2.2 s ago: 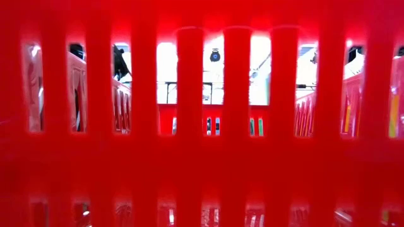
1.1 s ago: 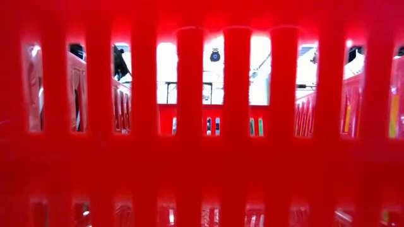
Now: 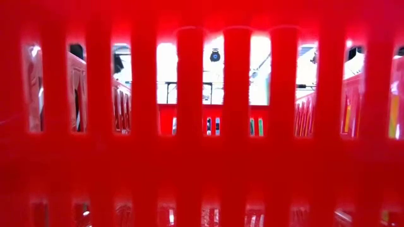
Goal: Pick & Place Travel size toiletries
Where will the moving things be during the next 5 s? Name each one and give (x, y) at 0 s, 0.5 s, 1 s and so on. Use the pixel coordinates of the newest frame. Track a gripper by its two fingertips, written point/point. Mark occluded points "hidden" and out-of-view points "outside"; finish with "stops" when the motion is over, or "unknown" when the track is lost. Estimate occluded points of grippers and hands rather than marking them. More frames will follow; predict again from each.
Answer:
dark blue toiletry tube: hidden (135, 88) (137, 79) (139, 75) (141, 75) (144, 75) (148, 75) (163, 77) (175, 83) stops
left gripper: outside (134, 87)/(124, 93) (134, 80)/(125, 88) (135, 76)/(126, 85) (136, 76)/(127, 85) (137, 77)/(129, 86) (139, 77)/(131, 87) (148, 80)/(142, 91) (157, 88)/(151, 99) stops
right gripper: outside outside outside (263, 29)/(271, 52) (225, 32)/(232, 57) (208, 35)/(213, 61) (193, 40)/(196, 65) (191, 55)/(194, 72) (188, 64)/(193, 77) (189, 68)/(194, 79) (190, 72)/(194, 80)

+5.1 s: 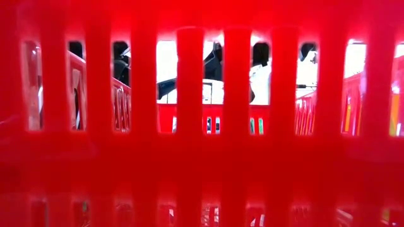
dark blue toiletry tube: (177, 84) (179, 86) (189, 81) (209, 63) (229, 46) (229, 42) (216, 46) (203, 50) (200, 65) (218, 81) (225, 104)
left gripper: (157, 89)/(151, 100) (160, 91)/(154, 102) (160, 90)/(156, 103) (157, 83)/(157, 102) (153, 75)/(158, 101) (151, 73)/(158, 100) stops
right gripper: (191, 73)/(194, 81) (191, 75)/(194, 83) (197, 70)/(201, 77) (211, 53)/(217, 60) (226, 37)/(233, 43) (230, 33)/(239, 39) (227, 37)/(238, 42) (223, 42)/(236, 45) (227, 49)/(239, 54) (231, 55)/(247, 62) (234, 66)/(249, 72)

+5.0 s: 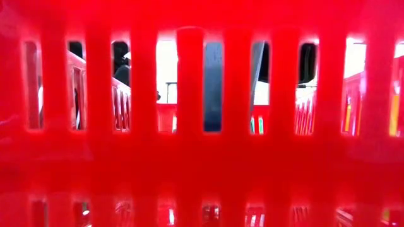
dark blue toiletry tube: (225, 104) (222, 115) (220, 121) (207, 126) (196, 125) (193, 121) (191, 136) (183, 174) (177, 205) stops
right gripper: (234, 66)/(249, 72) (234, 69)/(248, 75) (234, 71)/(247, 77) (239, 76)/(255, 84) (242, 75)/(259, 88) (240, 71)/(258, 88) (240, 76)/(259, 90) outside outside (258, 49)/(292, 52) outside

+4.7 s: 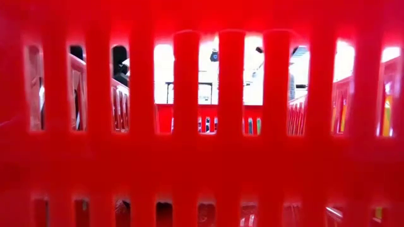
left gripper: (145, 77)/(151, 103) (147, 77)/(156, 103) (142, 79)/(149, 104) (136, 82)/(141, 106) outside outside outside outside outside outside outside

